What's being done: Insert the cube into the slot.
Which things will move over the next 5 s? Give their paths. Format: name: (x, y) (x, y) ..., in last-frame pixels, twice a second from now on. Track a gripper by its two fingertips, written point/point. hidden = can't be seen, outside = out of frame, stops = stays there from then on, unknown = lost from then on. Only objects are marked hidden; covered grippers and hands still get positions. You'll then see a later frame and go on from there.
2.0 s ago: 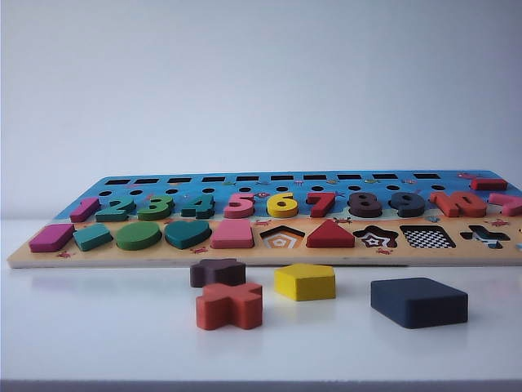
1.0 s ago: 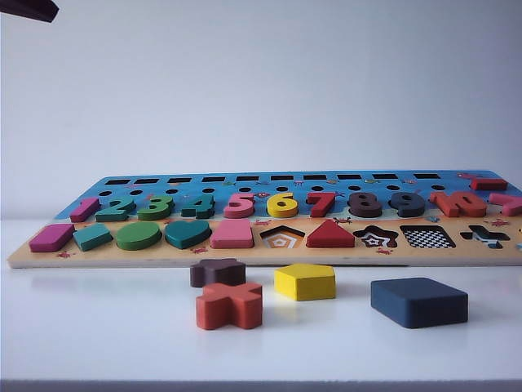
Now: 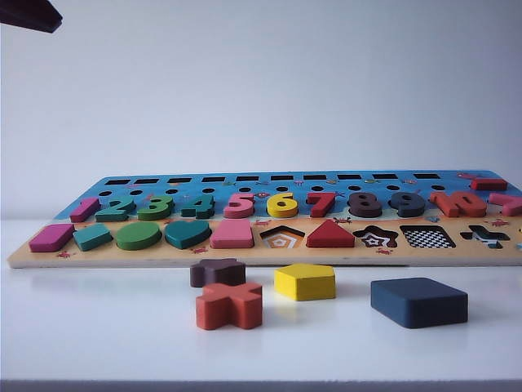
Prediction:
robot's left gripper: (62, 23)/(62, 23) (61, 30)/(61, 30) (59, 35)/(59, 35) stops
robot's right gripper: outside outside outside (509, 25)/outside (397, 193)/(467, 227) (354, 220)/(473, 266) (369, 272)/(476, 295) (354, 255)/(450, 272) (355, 256)/(450, 273) (360, 303)/(455, 311) (378, 305)/(440, 310)

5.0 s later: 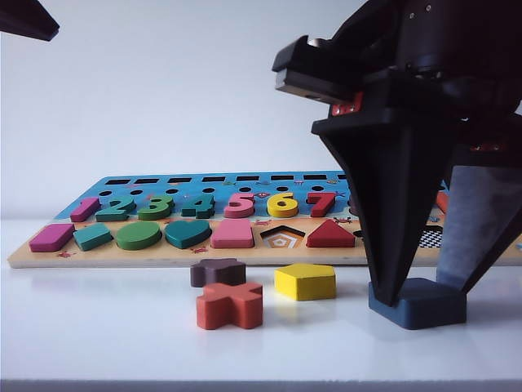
dark blue square block: (417, 302) (389, 263) (376, 193) (424, 182) (430, 191) (433, 210) (426, 216) (423, 218) (428, 227) stops
robot's right gripper: (378, 305)/(440, 310) (360, 267)/(408, 272) (350, 192)/(391, 197) (402, 182)/(440, 185) (407, 192)/(446, 194) (410, 209)/(448, 210) (404, 218)/(441, 220) (409, 229)/(447, 231) (407, 228)/(445, 230) (405, 229)/(443, 231) (398, 228)/(447, 232)

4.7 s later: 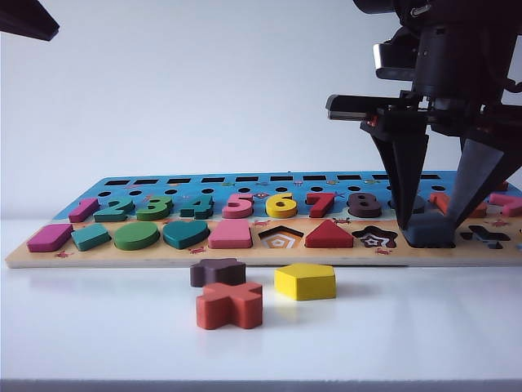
robot's left gripper: (59, 35)/(59, 35) (59, 34)/(59, 34) (59, 34)/(59, 34) (59, 34)/(59, 34) (59, 34)/(59, 34) (59, 34)/(59, 34) (59, 34)/(59, 34) (61, 14)/(61, 14) (6, 5)/(6, 5) outside outside
robot's right gripper: (401, 229)/(446, 232) (393, 228)/(452, 232) (391, 190)/(452, 197) (403, 44)/(459, 63) outside/(479, 10) outside (487, 35)/(487, 35) outside outside outside outside

